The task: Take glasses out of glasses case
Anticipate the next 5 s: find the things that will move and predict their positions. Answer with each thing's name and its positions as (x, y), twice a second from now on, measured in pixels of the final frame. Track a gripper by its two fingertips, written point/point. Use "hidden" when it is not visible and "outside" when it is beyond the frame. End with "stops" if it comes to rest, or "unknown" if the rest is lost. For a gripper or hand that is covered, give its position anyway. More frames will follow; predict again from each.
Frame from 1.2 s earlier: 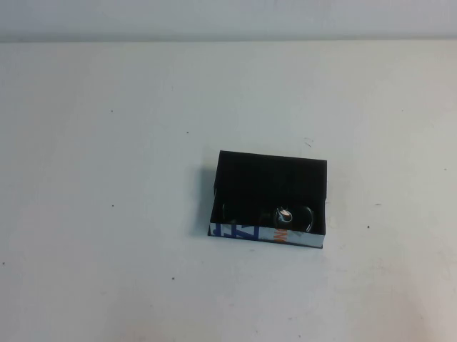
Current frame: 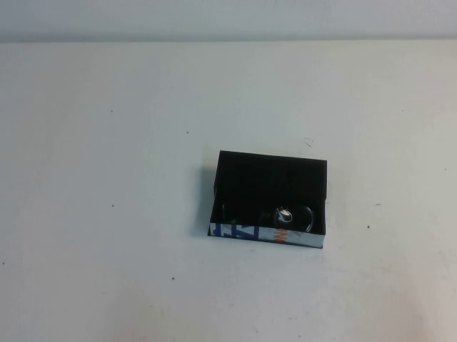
black-framed glasses: (268, 217) (268, 217) (268, 217) (268, 220) (269, 223) (271, 222) (272, 213) (274, 203) (300, 164) (396, 217) (406, 249)
robot's right gripper: outside outside outside (413, 147)/(413, 147) (300, 184)/(300, 184) (271, 217)/(273, 206) (265, 223)/(268, 208) (263, 228)/(266, 217) (285, 159)/(288, 156) (417, 217)/(422, 218) (403, 246)/(408, 247)

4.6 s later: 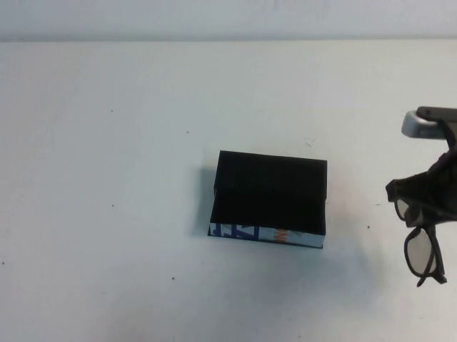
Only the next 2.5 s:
black-framed glasses: (417, 234) (403, 253) (400, 249) (398, 246) stops
robot's right gripper: (417, 228)/(422, 229) (401, 249)/(406, 249) (412, 183)/(442, 185) outside outside outside

